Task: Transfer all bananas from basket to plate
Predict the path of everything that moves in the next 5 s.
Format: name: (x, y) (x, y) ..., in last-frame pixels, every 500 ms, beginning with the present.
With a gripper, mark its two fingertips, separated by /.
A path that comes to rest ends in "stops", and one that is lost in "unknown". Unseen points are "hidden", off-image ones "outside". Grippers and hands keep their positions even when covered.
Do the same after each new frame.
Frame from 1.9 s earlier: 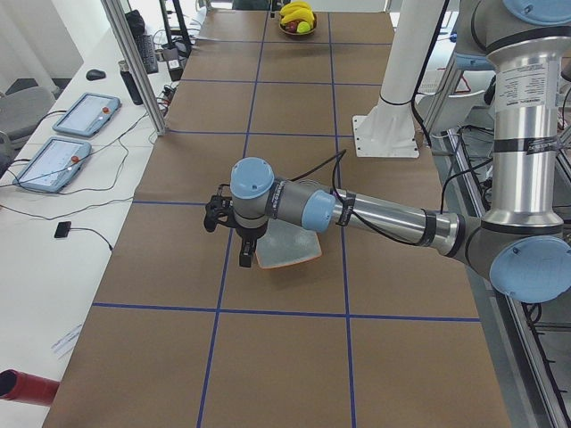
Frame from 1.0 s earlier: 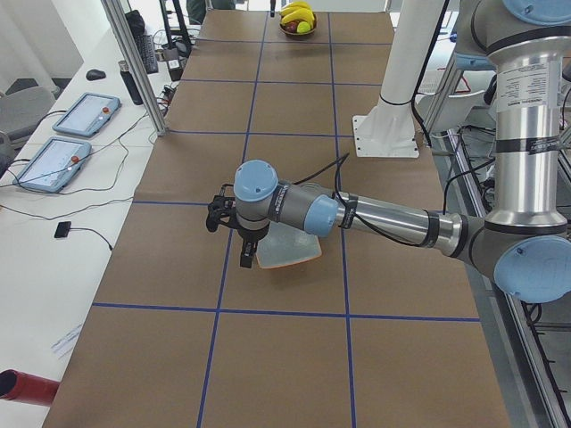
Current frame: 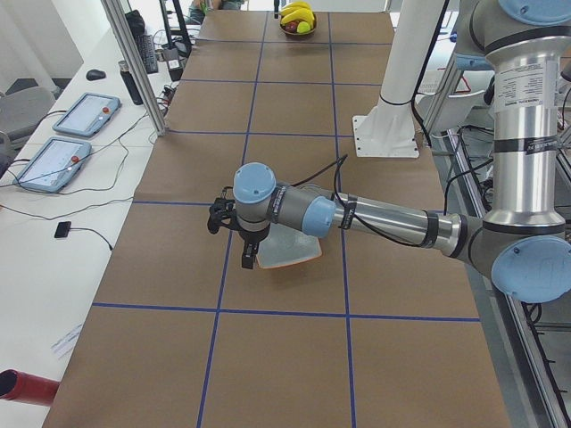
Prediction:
robot's right gripper: (277, 17)/(278, 10) (280, 4)/outside (292, 1)/outside (297, 1)/outside (301, 1)/outside (303, 3)/outside (303, 4)/outside (303, 5)/(304, 1) (303, 5)/(303, 2) (297, 1)/outside outside

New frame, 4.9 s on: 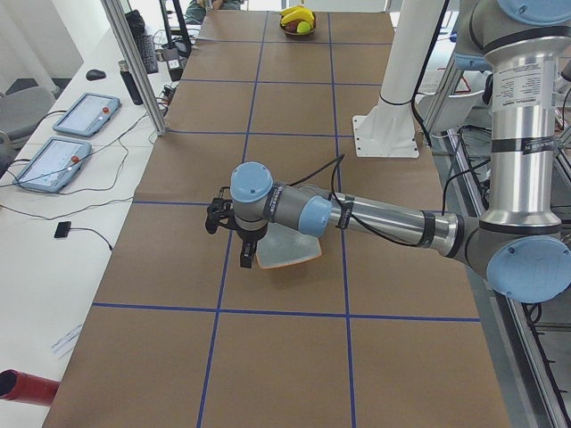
yellow banana: hidden hidden hidden hidden (241, 61) (251, 84) (258, 88) (265, 93) (270, 96) stops
robot's left gripper: (248, 262)/(255, 234) (247, 259)/(255, 231) (243, 240)/(249, 213) (236, 205)/(237, 180) (236, 172)/(235, 148) (241, 151)/(240, 127) (249, 120)/(247, 97) (255, 113)/(254, 90) (261, 112)/(260, 90) (265, 110)/(263, 90) (266, 105)/(265, 96)
robot's right gripper: outside outside outside (243, 23)/(245, 23) (245, 59)/(248, 59) (259, 87)/(261, 88) (272, 98)/(274, 100) (281, 100)/(282, 103) (279, 98)/(280, 101) (277, 98)/(278, 101) (278, 93)/(279, 99)

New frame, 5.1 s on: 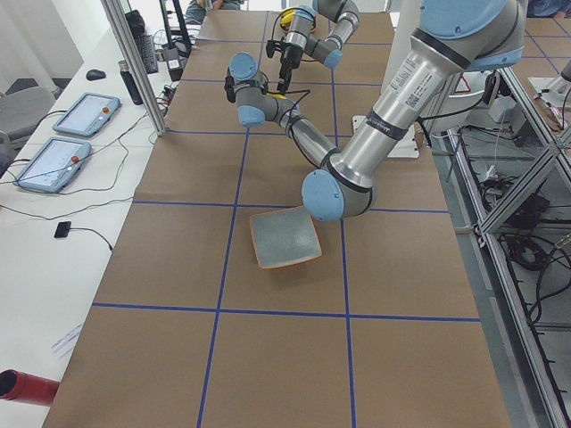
yellow banana: (270, 96) (270, 111) (271, 146) (271, 192) (273, 222) (277, 232) (281, 238) (285, 240) stops
robot's left gripper: (266, 105)/(265, 96) (268, 114)/(268, 105) (266, 155)/(264, 146) (270, 201)/(267, 192) (265, 229)/(263, 221) (269, 240)/(267, 232) (273, 243)/(271, 236) (279, 247)/(276, 236) (279, 243)/(275, 224) (274, 229)/(273, 208) (271, 226)/(271, 204)
robot's right gripper: (279, 90)/(280, 97) (286, 75)/(287, 83) (274, 68)/(277, 73) (266, 55)/(268, 55) (262, 50)/(265, 50) (262, 50)/(265, 49) (262, 50)/(265, 50) (262, 50)/(265, 50) (261, 50)/(265, 50) (259, 35)/(262, 35) (262, 14)/(265, 12)

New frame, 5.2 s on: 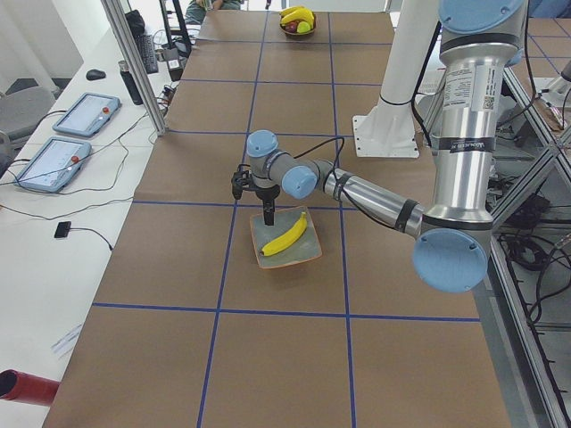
robot's left gripper: (270, 224)/(271, 203) (270, 222)/(270, 200) (270, 221)/(269, 199) (269, 219)/(268, 198) (269, 219)/(268, 197) (269, 218)/(268, 197) (268, 218)/(267, 197) (268, 218)/(267, 196) (268, 217)/(268, 196) stops
robot's right gripper: (267, 9)/(269, 5) (282, 0)/outside (288, 2)/outside (290, 4)/outside (289, 8)/(292, 2) (291, 10)/(293, 5) (292, 11)/(293, 6) (292, 13)/(294, 8) (292, 12)/(292, 9) (290, 9)/(290, 6) (291, 1)/outside

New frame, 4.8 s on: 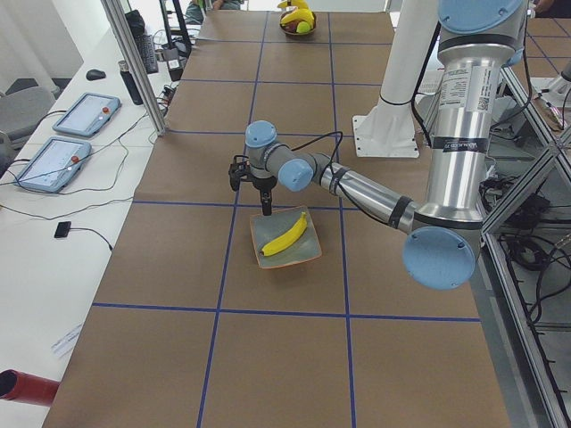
yellow banana: (294, 4) hidden hidden hidden hidden (263, 15) (260, 41) (256, 67) hidden hidden (269, 106)
robot's left gripper: (267, 214)/(266, 193) (266, 211)/(265, 190) (264, 208)/(263, 186) (263, 206)/(262, 184) (261, 199)/(259, 178) (254, 184)/(252, 163) (251, 154)/(251, 132) (256, 132)/(259, 110) (264, 122)/(267, 100) (271, 116)/(277, 94) (275, 113)/(282, 91)
robot's right gripper: (291, 5)/(291, 2) outside outside outside outside (257, 15)/(258, 13) (250, 44)/(251, 42) (249, 66)/(250, 65) (252, 87)/(254, 87) (259, 99)/(261, 99) (262, 104)/(265, 104)

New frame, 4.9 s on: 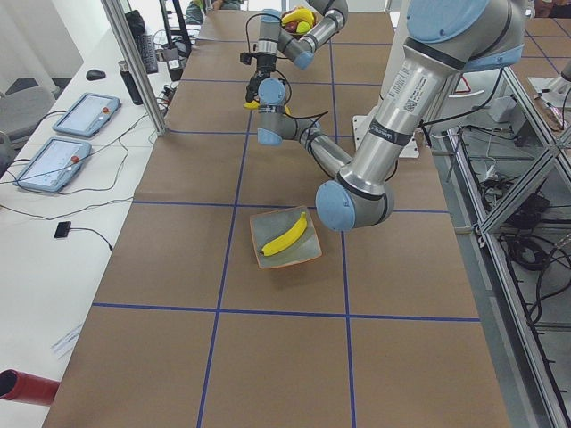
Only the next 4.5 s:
yellow banana: (269, 106) (270, 107) (271, 107) (273, 107) (275, 108) (274, 119) (271, 136) (258, 172) (260, 196) (264, 207)
robot's left gripper: (275, 113)/(282, 91) (275, 113)/(281, 92) (275, 114)/(281, 93) (276, 113)/(281, 95) (278, 111)/(281, 101) (278, 112)/(281, 102) (279, 138)/(280, 128) (267, 171)/(266, 161) (268, 197)/(264, 187) (270, 210)/(265, 201)
robot's right gripper: (262, 103)/(265, 104) (263, 104)/(266, 104) (265, 104)/(267, 104) (266, 103)/(269, 104) (266, 102)/(269, 103) (263, 92)/(268, 95) (260, 78)/(266, 81) (255, 75)/(262, 77) (253, 77)/(260, 78) (254, 80)/(261, 81)

